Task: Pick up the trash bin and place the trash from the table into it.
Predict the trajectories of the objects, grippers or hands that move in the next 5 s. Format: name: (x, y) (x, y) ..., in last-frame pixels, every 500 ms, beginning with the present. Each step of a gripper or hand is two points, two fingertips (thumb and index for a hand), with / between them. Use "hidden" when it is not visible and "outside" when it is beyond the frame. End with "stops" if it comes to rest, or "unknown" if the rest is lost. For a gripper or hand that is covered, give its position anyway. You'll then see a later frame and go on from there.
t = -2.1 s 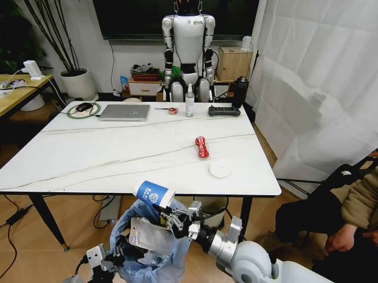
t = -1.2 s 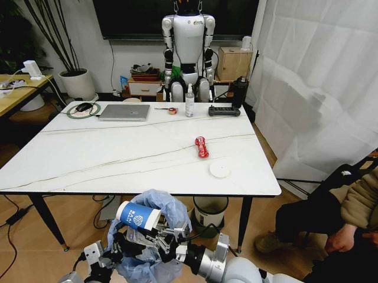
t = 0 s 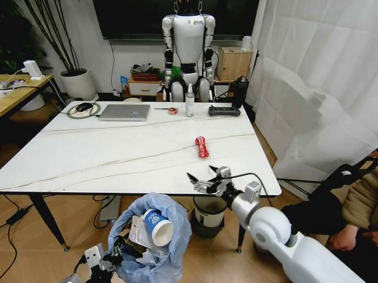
trash bin with blue liner: (150, 239) (148, 238) (146, 238) (146, 238) stops
blue and white paper cup: (158, 227) (157, 226) (155, 225) (155, 226) (154, 227) (152, 225) stops
white plastic cup lid: (220, 169) (220, 169) (220, 169) (217, 168) (210, 164) (168, 158) (117, 224) (114, 231) (111, 237) (104, 239) (106, 238)
robot's left gripper: (119, 238)/(119, 238) (116, 237)/(116, 237) (115, 238)/(115, 238) (115, 238)/(115, 237) (114, 240)/(114, 240) (112, 239)/(112, 239) stops
robot's right gripper: (209, 168)/(190, 175) (220, 167)/(203, 175) (216, 168)/(204, 174) (212, 173)/(210, 175) (204, 168)/(203, 168) (158, 167)/(158, 167) (112, 235)/(112, 235) (95, 252)/(94, 252) (105, 249)/(105, 249) (98, 249)/(98, 249) (101, 249)/(101, 249)

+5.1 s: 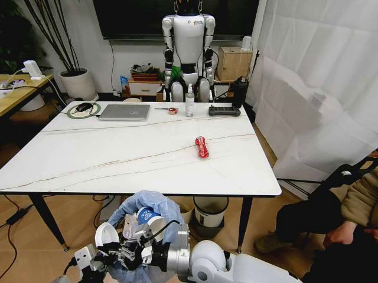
trash bin with blue liner: (143, 238) (143, 238) (142, 237) (136, 240) (135, 242) (138, 241) stops
blue and white paper cup: (151, 223) (151, 223) (151, 223) (147, 227) (147, 232) (150, 231) (151, 230) (152, 229) (152, 230) (151, 229) (149, 227)
white plastic cup lid: (107, 238) (110, 237) (110, 238) (109, 239) (112, 239) (115, 238) (116, 237) (118, 236) (118, 236) (117, 235) (116, 233)
crushed red soda can: (202, 147) (202, 147) (202, 147) (202, 147) (202, 147) (202, 147) (202, 147) (201, 147) (200, 147) (176, 162) (137, 188)
robot's left gripper: (111, 239)/(111, 238) (110, 239)/(110, 239) (110, 238)/(110, 238) (105, 244)/(105, 244) (104, 246)/(104, 246) (108, 244)/(108, 243) (109, 242)/(109, 242) (109, 242)/(109, 242) (109, 242)/(109, 242) (109, 242)/(109, 242) (106, 240)/(107, 239)
robot's right gripper: (102, 249)/(102, 249) (110, 245)/(108, 246) (123, 235)/(113, 248) (133, 226)/(117, 247) (147, 198)/(130, 213) (193, 152)/(175, 154) (211, 154)/(194, 156) (208, 155)/(194, 157) (205, 155)/(197, 156) (193, 149)/(185, 151) (145, 194)/(137, 202)

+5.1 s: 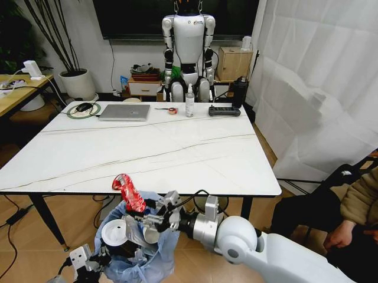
trash bin with blue liner: (138, 239) (135, 238) (135, 238) (139, 240) (140, 241) (143, 241) (145, 242) (145, 244) (146, 246) (144, 250) (139, 254)
blue and white paper cup: (149, 227) (147, 225) (148, 226) (153, 231) (155, 235) (158, 234) (159, 234) (159, 237) (158, 239) (156, 245) (151, 252)
white plastic cup lid: (116, 232) (114, 232) (122, 233) (136, 239) (137, 243) (140, 242) (142, 242) (142, 245) (142, 248) (139, 254) (135, 262)
crushed red soda can: (129, 193) (128, 209) (130, 220) (136, 223) (139, 226) (143, 225) (145, 225) (144, 228) (144, 231) (142, 237) (138, 244)
human hand on the left: (338, 245)/(326, 249) (338, 244)/(325, 248) (337, 243)/(325, 247) (338, 243)/(325, 248) (340, 245)/(328, 248) (340, 246)/(329, 248) (340, 244)/(328, 246) (341, 241)/(329, 244) (341, 238)/(330, 242) (344, 238)/(333, 242) (346, 235)/(336, 239)
human hand on the right: (363, 232)/(376, 241) (363, 231)/(376, 241) (363, 231)/(376, 241) (363, 231)/(376, 241) (363, 231)/(376, 241) (363, 232)/(376, 241) (365, 231)/(376, 239) (368, 229)/(377, 236) (371, 227)/(377, 234) (374, 226)/(377, 233) outside
robot's left gripper: (106, 239)/(106, 239) (104, 238)/(104, 238) (104, 237)/(104, 237) (106, 238)/(106, 238) (108, 239)/(108, 239) (111, 234)/(111, 234) (117, 238)/(117, 238) (118, 241)/(118, 241) (117, 243)/(117, 243) (115, 249)/(115, 249) (112, 257)/(112, 257)
robot's right gripper: (140, 202)/(132, 210) (135, 220)/(127, 229) (144, 214)/(128, 233) (188, 180)/(169, 193) (255, 178)/(234, 185) (274, 199)/(250, 202) stops

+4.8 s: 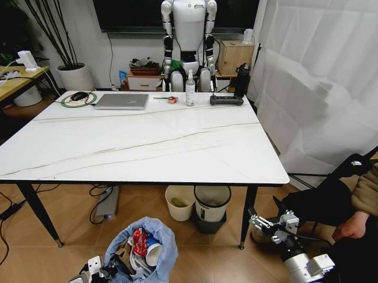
trash bin with blue liner: (141, 253) (136, 256) (133, 256) (131, 256) (131, 256) (130, 256) (129, 255) (129, 254) stops
blue and white paper cup: (154, 251) (148, 255) (145, 255) (144, 255) (143, 255) (142, 254) (142, 252) (141, 251) (140, 251) stops
white plastic cup lid: (137, 260) (133, 265) (131, 264) (129, 262) (128, 262) (128, 261) (127, 260) (126, 259) stops
crushed red soda can: (139, 242) (135, 246) (133, 246) (131, 246) (130, 246) (129, 246) (129, 245) (128, 243) stops
human hand on the left: (346, 236)/(335, 241) (347, 233)/(337, 238) (350, 232)/(341, 236) (354, 231)/(345, 235) (357, 228)/(348, 232) (361, 228)/(352, 232) (364, 225)/(356, 230) (367, 223)/(358, 227) (369, 221)/(361, 223) stops
robot's left gripper: (114, 255)/(114, 255) (110, 259)/(110, 259) (107, 260)/(107, 260) (105, 260)/(105, 260) (104, 260)/(104, 260) (104, 260)/(104, 260) (103, 259)/(103, 259) (103, 258)/(103, 258) (104, 258)/(104, 258) (101, 256)/(101, 256) (101, 256)/(101, 256)

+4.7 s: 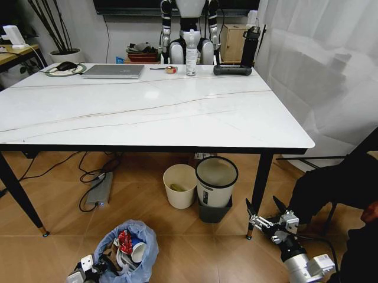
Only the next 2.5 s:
robot's left gripper: (101, 256)/(101, 256) (101, 256)/(101, 256) (96, 256)/(104, 252) (77, 254)/(100, 246) (92, 219)/(120, 219) unknown

